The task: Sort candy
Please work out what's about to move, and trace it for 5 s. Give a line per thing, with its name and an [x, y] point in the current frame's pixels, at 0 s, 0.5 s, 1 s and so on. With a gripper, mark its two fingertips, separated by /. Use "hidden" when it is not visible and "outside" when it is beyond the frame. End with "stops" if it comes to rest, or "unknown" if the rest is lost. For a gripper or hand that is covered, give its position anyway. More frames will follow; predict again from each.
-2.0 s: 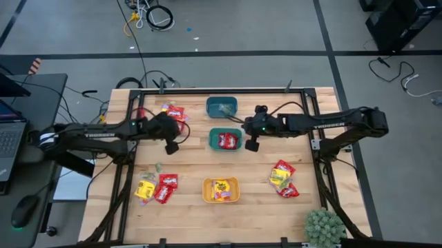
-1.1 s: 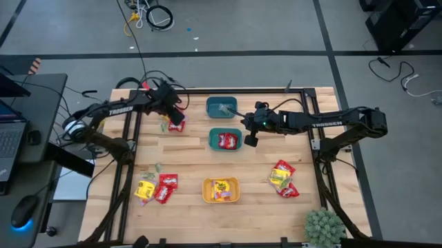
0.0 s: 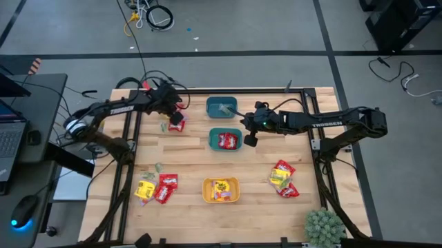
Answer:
red candy packet: [178, 111] [212, 130] [225, 140] [224, 140] [222, 140] [219, 140] stops
red candy packet: [177, 125] hidden [177, 125] [177, 125] hidden hidden hidden hidden hidden hidden [216, 134]
robot's left gripper: [176, 109]/[176, 109] [209, 131]/[209, 131] [219, 139]/[219, 139] [215, 137]/[214, 141] [215, 135]/[215, 139] [201, 131]/[201, 132] [180, 131]/[180, 132] [176, 124]/[178, 132] [175, 126]/[175, 128] [193, 122]/[193, 122] [216, 134]/[216, 134]

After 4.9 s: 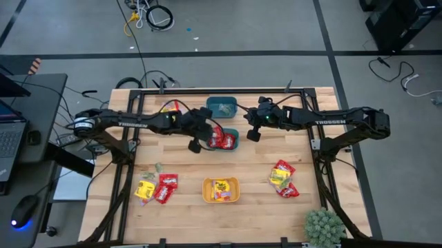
red candy packet: [215, 134] [220, 136] [225, 139] stops
robot's left gripper: [215, 132]/[215, 132] [224, 138]/[224, 138] [226, 136]/[224, 139] [227, 128]/[225, 132] [219, 128]/[219, 129] [200, 128]/[200, 128] [185, 123]/[185, 123] [172, 112]/[172, 112] [168, 98]/[173, 101] [167, 100]/[171, 104] [175, 96]/[176, 96]
robot's right gripper: [244, 117]/[244, 117] [244, 117]/[244, 117] [244, 117]/[244, 117] [244, 117]/[244, 117] [230, 127]/[230, 127] [222, 136]/[222, 136] [223, 138]/[223, 138] [222, 138]/[223, 137] [220, 137]/[220, 133] [221, 137]/[221, 133] [229, 125]/[230, 120]

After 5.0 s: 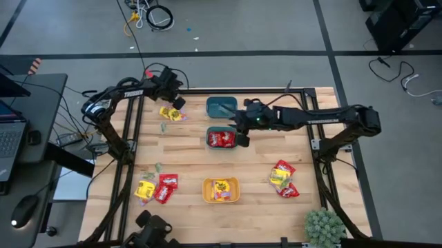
robot's left gripper: [175, 96]/[176, 96] [203, 100]/[203, 100] [213, 102]/[213, 102] [216, 107]/[216, 107] [214, 108]/[214, 109] [214, 106]/[214, 108] [192, 115]/[192, 115] [164, 126]/[165, 127] [161, 125]/[165, 131] [162, 127]/[166, 134] [168, 125]/[168, 126]
robot's right gripper: [229, 125]/[230, 120] [241, 115]/[243, 111] [240, 115]/[242, 111] [240, 115]/[242, 110] [240, 115]/[242, 110] [240, 116]/[241, 113] [236, 121]/[236, 121] stops

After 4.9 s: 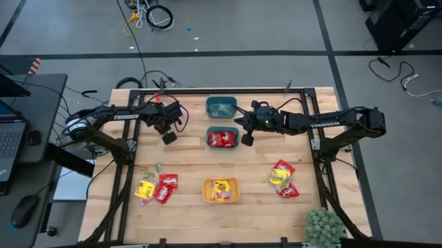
small green wrapped candy: hidden [200, 105] [214, 104] [218, 105] stops
robot's left gripper: [165, 128]/[166, 128] [193, 111]/[193, 111] [211, 109]/[211, 109] [212, 105]/[212, 106] [206, 101]/[206, 103] [178, 108]/[178, 108] [161, 109]/[164, 112] [156, 109]/[161, 113] [159, 111]/[163, 116] [160, 111]/[160, 111] [164, 105]/[164, 105]

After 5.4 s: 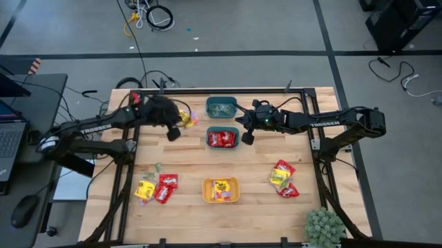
yellow candy packet: [189, 120] [203, 156] [212, 177] [217, 185] [217, 189] [216, 191] stops
yellow candy packet: [183, 116] [183, 116] [183, 116] [183, 116] [183, 116] [183, 116] [183, 116] [183, 116] [183, 116] [183, 114] [194, 133]
robot's left gripper: [184, 120]/[184, 120] [208, 150]/[208, 150] [213, 170]/[213, 170] [215, 176]/[215, 176] [220, 178]/[219, 178] [224, 170]/[221, 173] [208, 150]/[208, 150] [179, 120]/[179, 120] [176, 114]/[180, 119] [176, 116]/[180, 120] [177, 115]/[177, 115]
robot's right gripper: [235, 120]/[236, 120] [237, 115]/[237, 115] [237, 111]/[237, 111] [237, 111]/[237, 110] [237, 111]/[237, 110] stops

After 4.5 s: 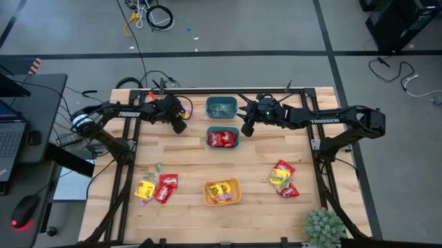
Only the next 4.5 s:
yellow candy packet: [183, 114] [194, 133] [205, 151] [218, 173] [227, 184] stops
robot's left gripper: [176, 116]/[180, 120] [177, 115]/[177, 115] [193, 136]/[193, 136] [212, 172]/[212, 172] [221, 179]/[221, 179] [226, 178]/[225, 181] [222, 185]/[222, 186] [201, 208]/[201, 208] [175, 193]/[176, 193] [161, 172]/[161, 173]
robot's right gripper: [237, 114]/[239, 109] [237, 114]/[239, 109] [237, 114]/[239, 110] [237, 114]/[239, 110] [237, 114]/[239, 110] [237, 115]/[239, 110] [234, 130]/[235, 126] [235, 168]/[235, 168] [229, 170]/[229, 169] [230, 168]/[231, 162]

